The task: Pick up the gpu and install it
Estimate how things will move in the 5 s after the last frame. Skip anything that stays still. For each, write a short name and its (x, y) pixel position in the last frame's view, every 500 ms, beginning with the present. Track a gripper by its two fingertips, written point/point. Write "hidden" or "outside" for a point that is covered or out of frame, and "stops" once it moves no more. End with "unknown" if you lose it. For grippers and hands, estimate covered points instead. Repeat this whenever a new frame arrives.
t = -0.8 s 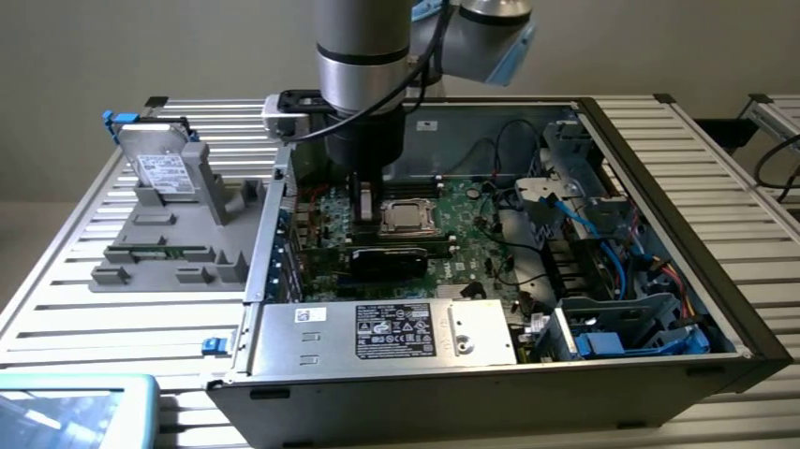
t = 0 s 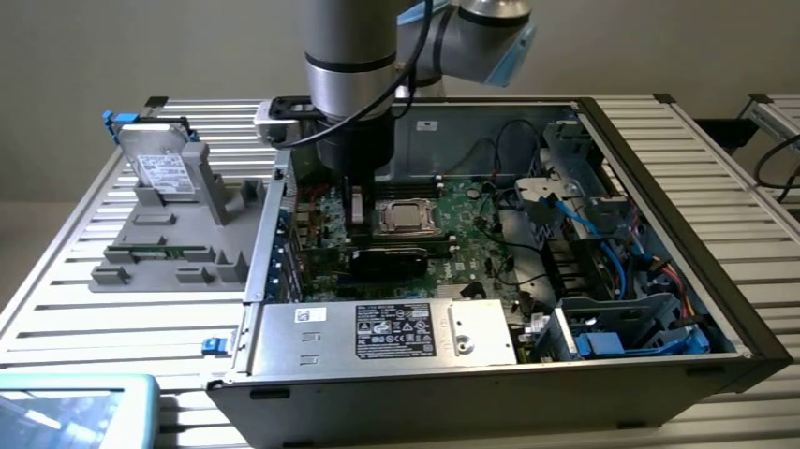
gripper: (360, 240)/(360, 241) (357, 242)/(357, 243) (358, 244)/(358, 245) (359, 237)/(359, 238) (363, 236)/(363, 237) (368, 236)/(368, 237) (380, 237)/(380, 238) (385, 240)/(385, 241) (385, 241)/(385, 242) stops

